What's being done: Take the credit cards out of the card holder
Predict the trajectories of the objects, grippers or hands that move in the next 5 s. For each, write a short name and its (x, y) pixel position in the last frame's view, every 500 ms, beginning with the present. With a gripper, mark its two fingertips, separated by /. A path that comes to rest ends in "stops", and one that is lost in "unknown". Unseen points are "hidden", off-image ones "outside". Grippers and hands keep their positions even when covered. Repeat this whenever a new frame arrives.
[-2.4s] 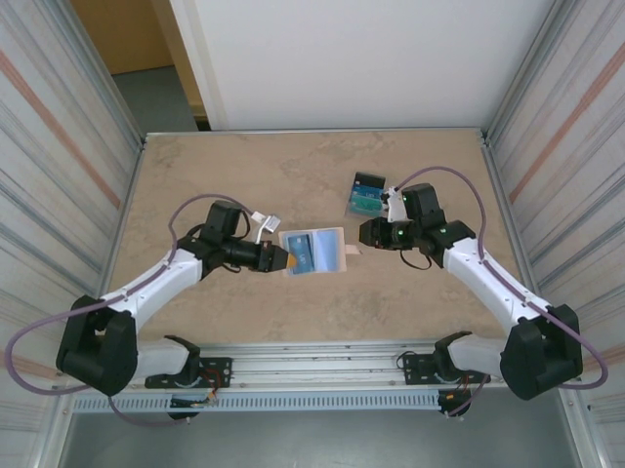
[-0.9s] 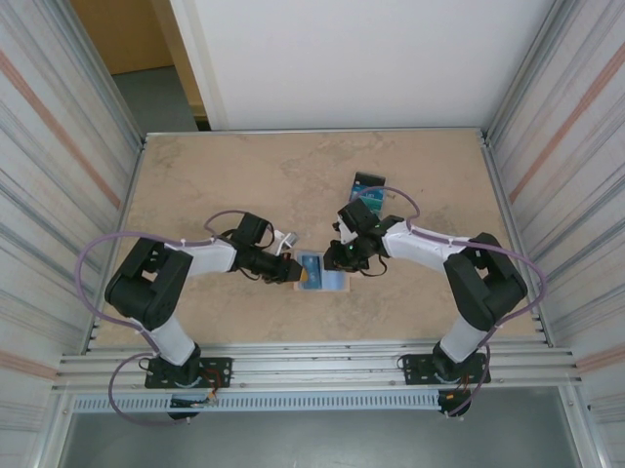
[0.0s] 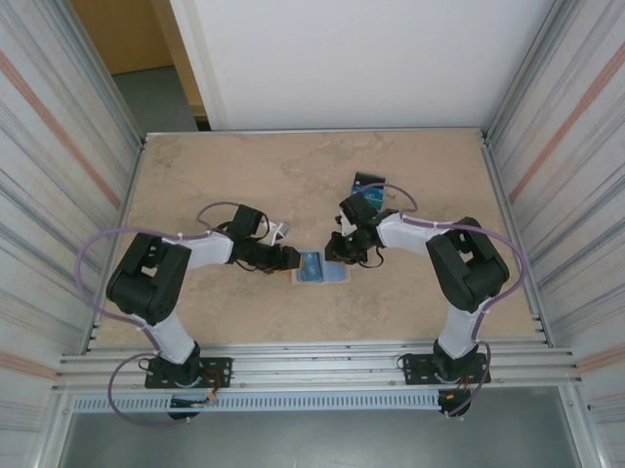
robot's right gripper: (324, 257)/(329, 258) (326, 255)/(332, 256) (317, 252)/(323, 253) (315, 259)/(320, 260) (314, 262)/(320, 264) (314, 261)/(317, 263) (313, 259)/(317, 262) (316, 258)/(318, 260) (318, 257)/(319, 258) (324, 257)/(324, 257) (327, 263)/(327, 264)

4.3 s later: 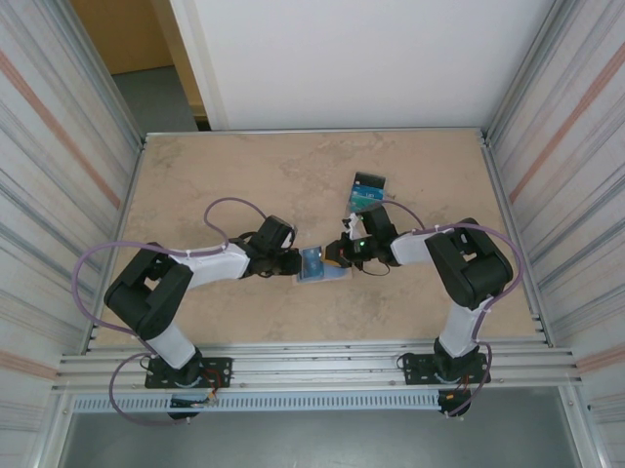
blue credit card: (312, 263) (316, 266) (318, 268) (319, 268) (322, 268) (323, 267) (326, 264) (331, 260) (335, 256) (346, 227) (360, 199)
robot's left gripper: (296, 262)/(300, 262) (296, 261)/(299, 261) (294, 261)/(301, 261) (313, 258)/(317, 258) (315, 261)/(317, 262) (314, 262)/(316, 262) (314, 262)/(316, 262) (313, 262)/(315, 262) (305, 258)/(309, 258) (298, 249)/(309, 251) (276, 235)/(307, 241)
robot's right gripper: (320, 257)/(320, 257) (325, 261)/(326, 261) (327, 263)/(327, 264) (327, 263)/(327, 264) (328, 262)/(328, 262) (328, 261)/(330, 263) (322, 259)/(325, 261) (324, 261)/(325, 261) (334, 255)/(334, 255) (343, 218)/(344, 218) (359, 192)/(359, 191)

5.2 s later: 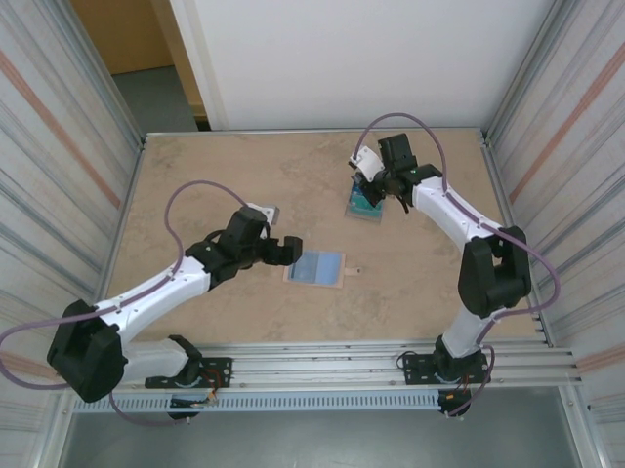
clear card box with teal cards: (366, 197) (366, 197) (366, 197) (366, 198) (364, 200) (357, 203) stops
robot's left gripper: (265, 236)/(297, 241) (252, 238)/(285, 240) (250, 237)/(283, 239) stops
robot's right gripper: (362, 181)/(362, 180) (370, 177)/(371, 177) (367, 182)/(368, 182) (367, 187)/(367, 186) (360, 191)/(361, 191) (352, 196)/(352, 195) (353, 198)/(355, 193) (354, 182)/(361, 175) (355, 191)/(361, 189) (349, 211)/(354, 210) (353, 202)/(359, 202)

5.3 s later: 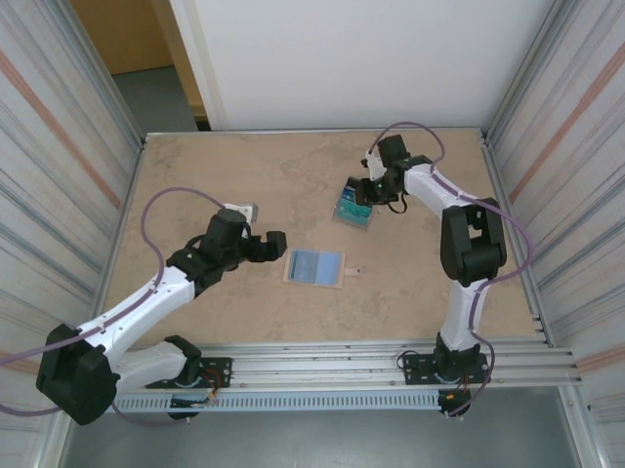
robot's left gripper: (249, 235)/(281, 234) (247, 237)/(279, 237) (223, 247)/(256, 240) (209, 252)/(241, 242) (209, 254)/(241, 243) (210, 254)/(241, 243) (210, 254)/(242, 243) (212, 255)/(244, 244) (213, 254)/(245, 244) (226, 253)/(259, 247) (234, 253)/(267, 249)
robot's right gripper: (355, 197)/(362, 197) (351, 195)/(374, 192) (315, 243)/(335, 238) (282, 266)/(301, 259) (287, 270)/(305, 264) (288, 271)/(304, 266) (294, 270)/(299, 268) (301, 269)/(308, 267) (312, 268)/(319, 266) (328, 269)/(335, 267) (333, 267)/(340, 265)

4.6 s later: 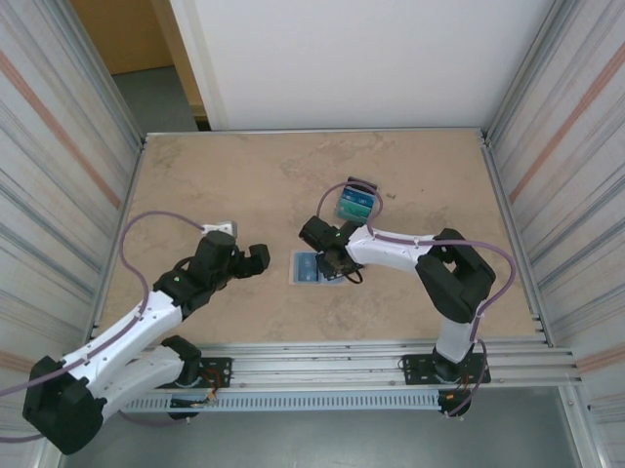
robot's left gripper: (229, 252)/(262, 247) (236, 254)/(269, 251) (250, 253)/(284, 254) (262, 257)/(294, 260) (263, 259)/(295, 263) stops
robot's right gripper: (330, 269)/(337, 267) (332, 266)/(340, 264) (328, 253)/(338, 252) (319, 257)/(326, 257) (314, 263)/(321, 264) (311, 264)/(317, 265) (310, 264)/(317, 265) (309, 263)/(313, 265) (310, 263)/(313, 264) (311, 260)/(313, 261) (312, 258)/(315, 259)

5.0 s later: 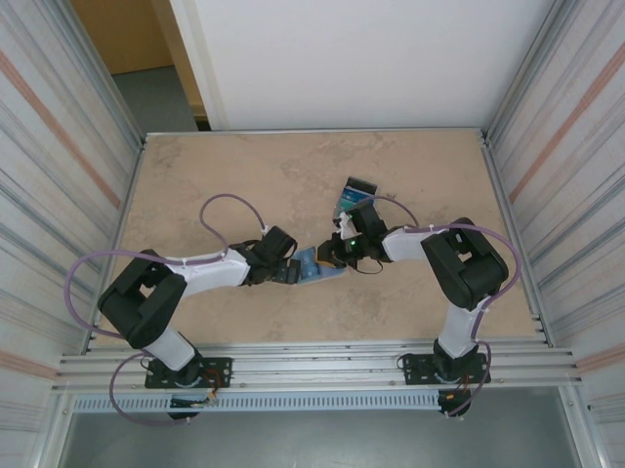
robot's left gripper: (260, 261)/(292, 266) (260, 260)/(292, 266) (264, 252)/(297, 257) (270, 250)/(302, 255) (270, 253)/(302, 259) (270, 253)/(302, 259) (270, 254)/(302, 259) (268, 254)/(300, 261) (275, 245)/(307, 253) (280, 253)/(311, 262) (280, 254)/(311, 263)

